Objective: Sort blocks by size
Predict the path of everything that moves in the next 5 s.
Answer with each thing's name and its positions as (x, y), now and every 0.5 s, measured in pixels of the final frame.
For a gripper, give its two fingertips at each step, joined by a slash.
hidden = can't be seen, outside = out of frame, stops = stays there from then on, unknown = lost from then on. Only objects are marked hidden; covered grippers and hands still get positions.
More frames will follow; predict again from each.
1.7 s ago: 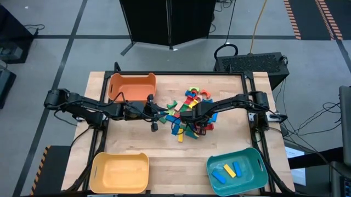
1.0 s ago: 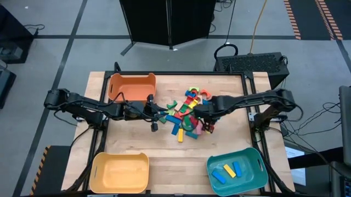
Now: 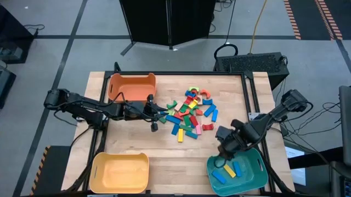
robot's right gripper: (224, 143)/(226, 139) (224, 156)/(225, 152) (224, 166)/(225, 163) (222, 169)/(222, 165) (223, 168)/(224, 162) (226, 163)/(227, 157) (220, 141)/(224, 136) (216, 121)/(221, 119) (213, 109)/(219, 108) (212, 113)/(218, 112) (214, 115)/(219, 113)

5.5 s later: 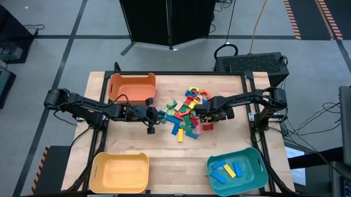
short blue block: hidden hidden (214, 118) (214, 119) (211, 112) (218, 128) (218, 144) (222, 153) (225, 162) (225, 166) (224, 169)
robot's right gripper: (215, 119)/(220, 119) (210, 119)/(216, 118) (212, 119)/(216, 118) (213, 120)/(215, 119) (215, 120)/(217, 120) (218, 130)/(220, 130) (218, 147)/(219, 146) (224, 158)/(225, 156) (228, 166)/(228, 164) (227, 166)/(228, 164) (224, 164)/(226, 161)

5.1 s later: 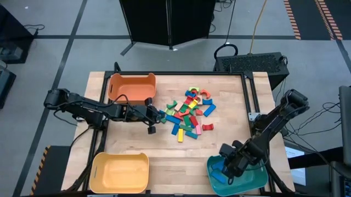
robot's right gripper: (224, 164)/(225, 160) (219, 157)/(221, 153) (203, 140)/(205, 137) (200, 116)/(203, 115) (202, 113)/(205, 112) (203, 113)/(206, 112) (206, 115)/(207, 115) (214, 118)/(214, 118) (210, 120)/(217, 120) (206, 117)/(216, 119) (210, 115)/(220, 117)

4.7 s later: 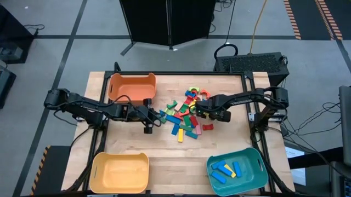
long blue block: hidden hidden hidden hidden hidden (211, 125) (216, 138) (214, 129) (214, 127) (221, 139) (228, 152)
robot's left gripper: (161, 114)/(161, 117) (161, 114)/(161, 117) (161, 114)/(161, 117) (161, 114)/(161, 117) (161, 114)/(161, 117) (161, 114)/(161, 117) (161, 114)/(161, 117) (164, 107)/(164, 110) (164, 91)/(165, 94) (164, 95)/(165, 97) (166, 101)/(167, 104)
robot's right gripper: (207, 117)/(217, 119) (209, 115)/(219, 117) (213, 115)/(218, 116) (212, 116)/(216, 116) (209, 118)/(213, 117) (214, 134)/(216, 131) (221, 149)/(223, 145) (217, 138)/(219, 134) (219, 128)/(221, 124) (227, 146)/(228, 141) (235, 159)/(235, 155)

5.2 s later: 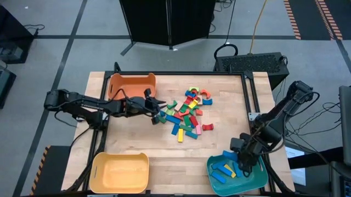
long blue block: (230, 156) (232, 161) (231, 162) (232, 165) stops
robot's left gripper: (166, 102)/(167, 105) (167, 104)/(167, 107) (167, 109)/(168, 113) (170, 113)/(170, 120) (172, 115)/(171, 122) (171, 117)/(170, 124) (172, 114)/(171, 121) (171, 110)/(170, 117) (171, 113)/(169, 120) (170, 114)/(170, 118) (173, 112)/(173, 116)
robot's right gripper: (237, 162)/(237, 157) (237, 168)/(238, 163) (239, 167)/(241, 160) (236, 161)/(237, 154) (228, 152)/(229, 144) (219, 137)/(221, 129) (214, 135)/(216, 127) (213, 135)/(215, 127) (213, 135)/(215, 127) (210, 131)/(213, 124) (205, 126)/(209, 120)

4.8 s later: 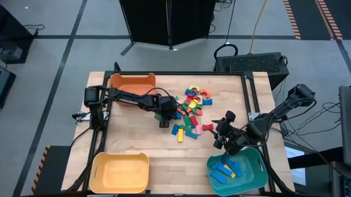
long blue block: (174, 115) (178, 118) (181, 122) (182, 125) (182, 125) (182, 125) (190, 124) (205, 136) (216, 150) (218, 150) (222, 155)
robot's left gripper: (172, 113)/(172, 117) (177, 113)/(176, 117) (181, 123)/(180, 127) (181, 123)/(179, 127) (180, 123)/(179, 127) (180, 121)/(179, 127) (178, 115)/(175, 123) (176, 115)/(174, 123) (175, 112)/(174, 120) (175, 108)/(175, 116) (178, 115)/(177, 123)
robot's right gripper: (208, 128)/(212, 121) (203, 126)/(206, 119) (196, 125)/(195, 119) (189, 126)/(188, 121) (187, 126)/(186, 124) (187, 125)/(187, 124) (197, 125)/(197, 123) (213, 137)/(213, 135) (224, 151)/(223, 149) (223, 149)/(223, 146) (233, 158)/(232, 156)

